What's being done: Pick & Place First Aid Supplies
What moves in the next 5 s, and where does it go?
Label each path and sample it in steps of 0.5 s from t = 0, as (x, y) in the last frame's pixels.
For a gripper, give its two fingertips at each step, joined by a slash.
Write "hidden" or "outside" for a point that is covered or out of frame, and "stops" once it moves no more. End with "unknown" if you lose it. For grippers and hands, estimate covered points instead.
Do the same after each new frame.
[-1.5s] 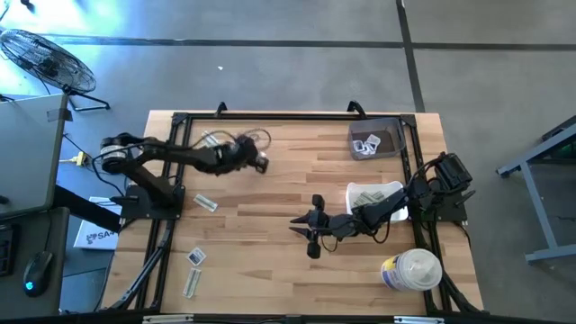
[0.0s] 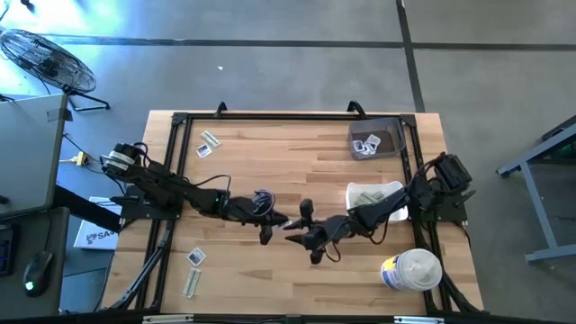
square wipe packet: (286, 223) (286, 224) (286, 225) (310, 190) hidden hidden hidden hidden hidden hidden (359, 147)
robot's left gripper: (289, 219)/(289, 219) (290, 220)/(290, 220) (290, 219)/(290, 220) (282, 212)/(284, 218) (277, 223)/(279, 229) (277, 223)/(279, 229) (277, 220)/(279, 227) (277, 222)/(279, 228) (277, 221)/(279, 228) (250, 196)/(254, 202) (213, 165)/(219, 167)
robot's right gripper: (285, 237)/(284, 229) (284, 227)/(284, 225) (284, 227)/(284, 227) (309, 191)/(309, 191) (361, 136)/(362, 136) (366, 131)/(367, 131) (367, 140)/(368, 140) (363, 140)/(366, 139) (351, 137)/(357, 134) (334, 154)/(338, 150) (315, 213)/(315, 207)

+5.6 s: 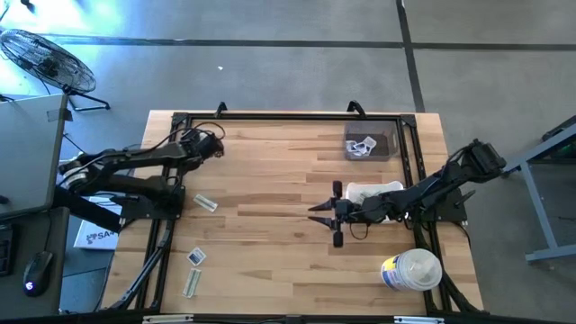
square wipe packet: hidden hidden hidden hidden hidden hidden (307, 199) (308, 206) (309, 213) (310, 219) (311, 221)
robot's left gripper: (198, 147)/(205, 146) (193, 148)/(199, 147) (194, 150)/(200, 148) (206, 148)/(206, 148) (243, 151)/(243, 151) (276, 173)/(276, 173) (309, 191)/(309, 191) (306, 210)/(306, 210) (307, 218)/(307, 218) stops
robot's right gripper: (308, 218)/(308, 211) (308, 218)/(308, 212) (309, 219)/(309, 213) (309, 220)/(310, 214) (310, 220)/(310, 213) (311, 205)/(314, 198) (308, 206)/(312, 196) (311, 219)/(312, 208) (311, 220)/(312, 210) (311, 221)/(312, 211) (311, 224)/(311, 222)

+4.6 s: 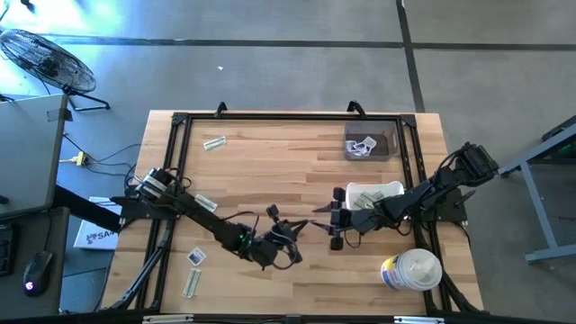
square wipe packet: (311, 221) (311, 221) (319, 198) (356, 144) (361, 134) hidden hidden (353, 146) stops
robot's left gripper: (307, 221)/(307, 221) (307, 220)/(307, 220) (290, 212)/(294, 220) (276, 219)/(281, 228) (276, 221)/(281, 230) (276, 220)/(281, 229) (273, 219)/(277, 228) (237, 249)/(240, 259) (199, 260)/(204, 268) (196, 262)/(201, 270) (195, 261)/(200, 269)
robot's right gripper: (311, 223)/(312, 213) (311, 223)/(311, 223) (314, 207)/(314, 207) (357, 148)/(357, 148) (361, 137)/(361, 137) (354, 146)/(355, 146) (354, 141)/(360, 139) (339, 175)/(343, 168) (333, 198)/(335, 191) stops

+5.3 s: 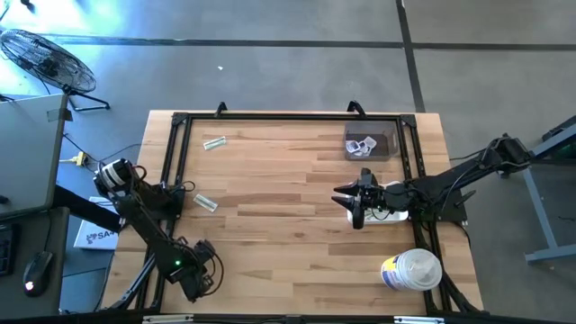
square wipe packet: hidden hidden hidden hidden (269, 220) (273, 217) (278, 213) (277, 213) (321, 178) (351, 148) hidden
robot's left gripper: (197, 262)/(200, 267) (198, 263)/(198, 263) (225, 248)/(225, 248) (266, 232)/(266, 232) (272, 225)/(272, 225) (274, 224)/(274, 225) (278, 222)/(278, 222) (278, 220)/(278, 221) (267, 231)/(268, 235) stops
robot's right gripper: (331, 198)/(333, 191) (331, 198)/(333, 191) (310, 219)/(310, 211) (276, 225)/(279, 217) (275, 223)/(278, 216) (273, 223)/(276, 216) (276, 216)/(278, 212) (276, 218)/(277, 217) (317, 175)/(317, 175) (367, 145)/(367, 145) (363, 138)/(363, 138)

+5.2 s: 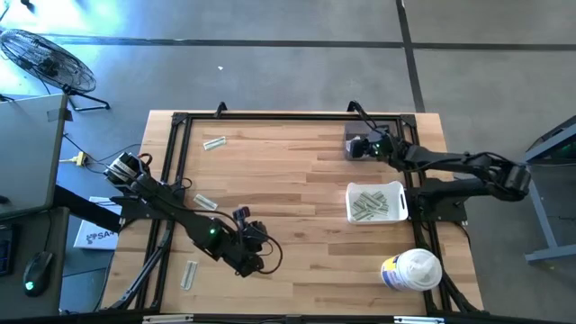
wrapped bandage strip: (214, 143) (214, 143) hidden hidden hidden hidden hidden hidden (266, 175) (276, 228) (286, 234)
robot's left gripper: (267, 232)/(268, 236) (266, 231)/(267, 236) (251, 211)/(253, 215) (229, 171)/(232, 173) (223, 150)/(227, 150) (224, 140)/(228, 140) (222, 141)/(225, 142) (230, 145)/(230, 145) (273, 175)/(273, 175) (278, 237)/(278, 237) (276, 244)/(276, 244)
robot's right gripper: (361, 140)/(362, 140) (359, 139)/(364, 138) (341, 153)/(344, 151) (322, 206)/(323, 201) (318, 214)/(319, 209) (318, 214)/(319, 209) (318, 214)/(319, 209) (318, 215)/(319, 210) (319, 212)/(320, 207) (292, 234)/(293, 226) (276, 246)/(276, 238)

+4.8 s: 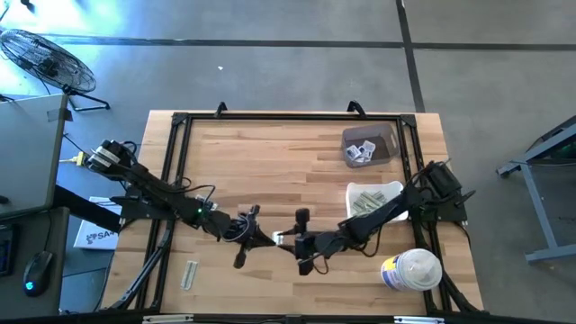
grey plastic bin: (369, 145) (369, 145) (369, 145) (369, 145) (369, 145) (369, 145) (370, 143) (373, 137) stops
square wipe packet: (361, 152) (361, 152) (361, 152) (361, 152) hidden hidden hidden hidden hidden (365, 140) (365, 140)
square wipe packet: (353, 152) (353, 152) (353, 152) (353, 152) hidden hidden hidden hidden hidden (357, 140) (357, 140)
square wipe packet: (353, 151) (353, 151) (353, 151) (353, 151) hidden hidden hidden hidden hidden (356, 139) (356, 139)
wrapped bandage strip: (275, 238) (301, 228) (327, 217) (353, 206) (357, 203) (362, 199) stops
robot's left gripper: (276, 244)/(276, 244) (276, 243)/(276, 243) (276, 240)/(275, 248) (275, 244)/(272, 255) (275, 243)/(272, 255) (275, 243)/(272, 255) (276, 244)/(272, 255) (275, 244)/(272, 256) (253, 230)/(255, 240) (223, 210)/(229, 217) (211, 205)/(219, 210)
robot's right gripper: (279, 246)/(278, 236) (276, 242)/(276, 241) (281, 242)/(281, 242) (338, 205)/(338, 205) (366, 200)/(366, 199) (365, 193)/(370, 187) (348, 173)/(355, 170) (354, 156)/(360, 155) (346, 164)/(351, 161) (315, 204)/(316, 197) (297, 219)/(299, 212)

